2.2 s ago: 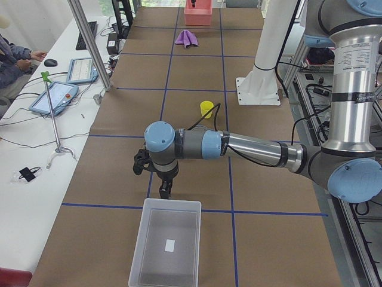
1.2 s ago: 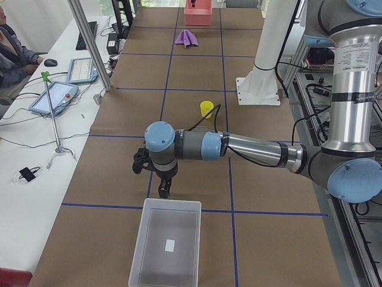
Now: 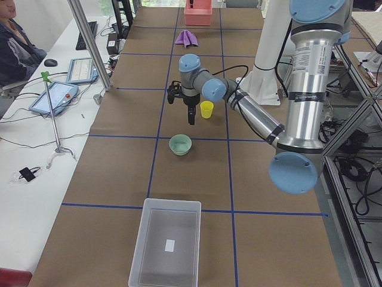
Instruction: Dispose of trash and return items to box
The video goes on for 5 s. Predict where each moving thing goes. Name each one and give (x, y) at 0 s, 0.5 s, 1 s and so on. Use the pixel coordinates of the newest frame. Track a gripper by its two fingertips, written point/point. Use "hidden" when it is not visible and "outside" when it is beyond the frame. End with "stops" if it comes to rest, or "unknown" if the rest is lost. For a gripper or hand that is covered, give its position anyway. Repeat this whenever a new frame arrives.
yellow cup: (207, 109) (207, 109) (207, 109) (207, 109) (203, 104) (200, 99) (188, 117) (177, 159) (165, 201) (163, 217) (164, 225)
left gripper: (192, 125)/(192, 123) (197, 122)/(197, 119) (201, 119)/(201, 116) (206, 116)/(206, 112) (204, 110)/(204, 107) (201, 103)/(201, 101) (186, 124)/(187, 122) (170, 171)/(171, 168) (154, 217)/(156, 214) (152, 235)/(154, 232) (154, 244)/(156, 240)

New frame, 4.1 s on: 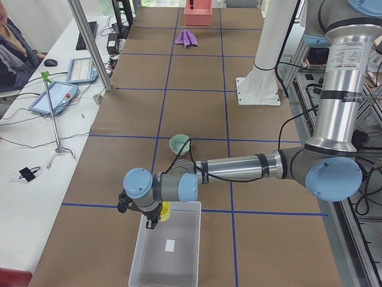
yellow cup: (162, 211) (163, 219) (164, 227) (165, 235) stops
pale green bowl: (180, 145) (180, 145) (180, 145) (180, 145) (180, 145) (180, 145) (180, 145) (181, 144) (182, 143) (179, 168) (175, 193)
left gripper: (150, 229)/(152, 226) (152, 237)/(155, 234) (155, 246)/(157, 242) (158, 254)/(159, 250) (149, 214)/(151, 211) (160, 188)/(161, 185) (174, 164)/(175, 161) (179, 155)/(180, 152) (181, 155)/(181, 152) (175, 188)/(176, 186) (169, 222)/(170, 219)

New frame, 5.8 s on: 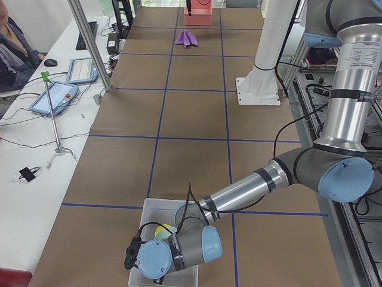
pale green bowl: (169, 242) (171, 248) (173, 254) (175, 261) (177, 268) stops
purple cloth: (187, 39) (187, 39) (187, 39) (187, 39) (187, 39) (187, 39) (187, 39) (186, 38) (185, 36) (184, 35) (186, 29)
left gripper: (158, 283)/(159, 280) outside outside outside outside outside outside (137, 214)/(140, 211) (140, 213)/(143, 210) (143, 211)/(145, 208) (145, 210)/(147, 207)
right gripper: (190, 16)/(190, 15) (190, 16)/(190, 15) (190, 16)/(190, 15) (190, 16)/(190, 15) (190, 18)/(190, 16) (188, 23)/(188, 22) (187, 28)/(187, 27) (185, 31)/(185, 29) (184, 29)/(184, 27) (183, 26)/(183, 25) (182, 25)/(182, 24)

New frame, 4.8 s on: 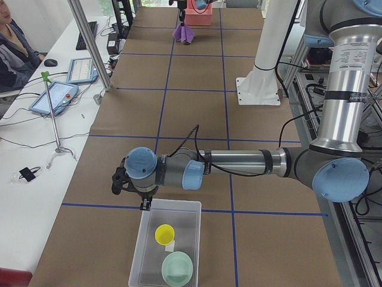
purple cloth: (183, 33) (190, 22) (196, 11) (201, 4) (201, 10) stops
left gripper: (144, 210)/(147, 207) (145, 209)/(147, 206) (146, 207)/(148, 204) (147, 202)/(149, 199) (148, 186)/(151, 183) (151, 188)/(154, 184) (155, 192)/(157, 189) (158, 196)/(160, 193) (160, 197)/(162, 193) (161, 197)/(163, 193) (163, 197)/(165, 194)
right gripper: (182, 25)/(182, 24) outside outside outside outside outside outside (188, 8)/(188, 7) (189, 9)/(189, 7) stops

